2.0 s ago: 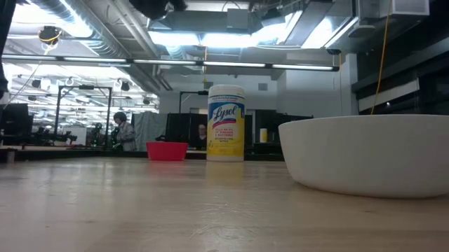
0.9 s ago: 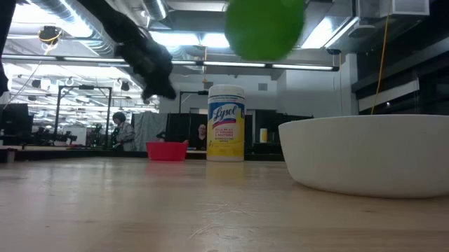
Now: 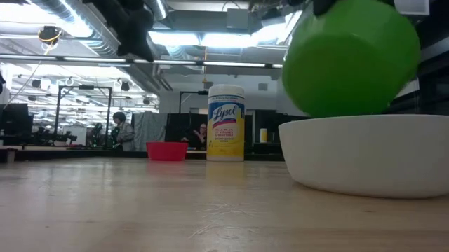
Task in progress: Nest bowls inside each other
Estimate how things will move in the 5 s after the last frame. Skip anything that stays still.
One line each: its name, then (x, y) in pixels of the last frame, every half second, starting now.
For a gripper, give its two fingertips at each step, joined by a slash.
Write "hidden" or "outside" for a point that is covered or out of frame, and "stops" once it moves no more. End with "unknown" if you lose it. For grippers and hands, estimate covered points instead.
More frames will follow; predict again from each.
green bowl: (351, 58) (380, 88) (365, 100) (367, 104) (369, 108) (369, 109) (369, 109) (371, 114) (382, 137) (384, 141) (384, 141)
robot's left gripper: (153, 62)/(153, 62) (148, 48)/(148, 48) (148, 48)/(148, 48) (149, 48)/(149, 48) (148, 49)/(149, 47) (147, 50)/(148, 48) (147, 50)/(149, 48) (147, 52)/(148, 50) (141, 74)/(142, 72) (159, 45)/(159, 42) (160, 100)/(161, 96)
robot's right gripper: (313, 7)/(313, 7) (343, 60)/(343, 60) (325, 72)/(325, 72) (326, 70)/(328, 72) (318, 57)/(339, 80) (355, 92)/(369, 101) (303, 62)/(323, 81) (281, 57)/(301, 79) (306, 66)/(322, 84) outside outside

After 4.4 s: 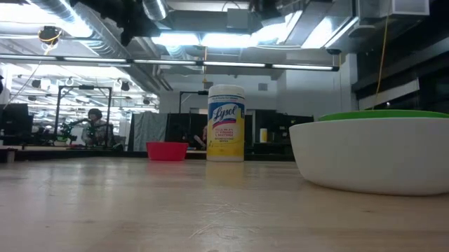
red bowl: (167, 150) (167, 150) (167, 150) (167, 150) (167, 150) (159, 150) (185, 46) hidden hidden hidden hidden
robot's left gripper: (160, 36)/(161, 33) (157, 93)/(158, 89) (159, 131)/(160, 128) (161, 138)/(162, 137) (160, 139)/(161, 137) (155, 154)/(156, 152) (188, 57)/(188, 57) outside outside outside outside

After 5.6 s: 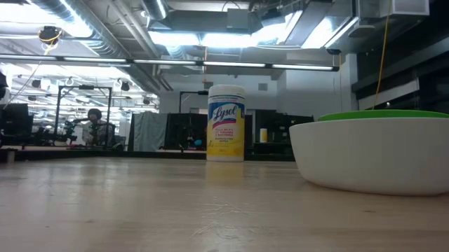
white bowl: (381, 155) (381, 155) (381, 155) (381, 155) (381, 155) (381, 155) (379, 155) (373, 154) (367, 154) stops
green bowl: (384, 141) (384, 141) (384, 141) (384, 141) (384, 141) (381, 138) (368, 138) (362, 140) (356, 142) stops
red bowl: hidden hidden (239, 2) (325, 65) (369, 68) (382, 89) (366, 100) (361, 104) (356, 108) stops
robot's left gripper: outside outside (189, 30)/(189, 24) (178, 52)/(179, 48) (189, 48)/(189, 45) (196, 56)/(196, 53) (198, 62)/(198, 58) stops
robot's right gripper: outside outside outside (289, 32)/(289, 32) (318, 47)/(318, 47) (333, 75)/(333, 75) (318, 93)/(318, 93) (315, 101)/(315, 101) (289, 75)/(317, 96) (282, 37)/(297, 54) (291, 1)/(292, 2)

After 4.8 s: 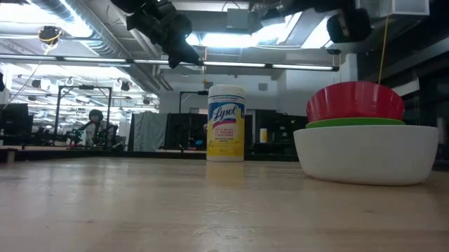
red bowl: (355, 109) (354, 111) (353, 121) (352, 134) stops
robot's left gripper: (198, 62)/(198, 58) (198, 62)/(197, 58) (195, 66)/(195, 63) (195, 66)/(194, 63) (215, 66)/(214, 61) outside outside outside outside outside outside
robot's right gripper: (278, 10)/(279, 11) (322, 35)/(322, 35) (333, 89)/(333, 89) (290, 35)/(290, 35) outside/(255, 7) outside outside outside outside/(392, 0) (421, 17)/(422, 24) outside

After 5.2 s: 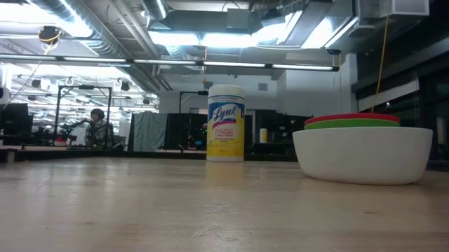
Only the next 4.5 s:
robot's left gripper: outside (118, 21)/(116, 13) (125, 80)/(126, 75) (126, 77)/(127, 72) (126, 80)/(127, 75) (130, 77)/(130, 70) (128, 78)/(128, 71) (122, 68)/(118, 60) (117, 77)/(113, 69) (114, 88)/(110, 81)
robot's right gripper: outside outside outside (359, 39)/(364, 48) (343, 77)/(347, 86) (335, 71)/(336, 82) (333, 73)/(336, 83) (334, 57)/(333, 71) (334, 62)/(333, 75) (336, 64)/(334, 75)

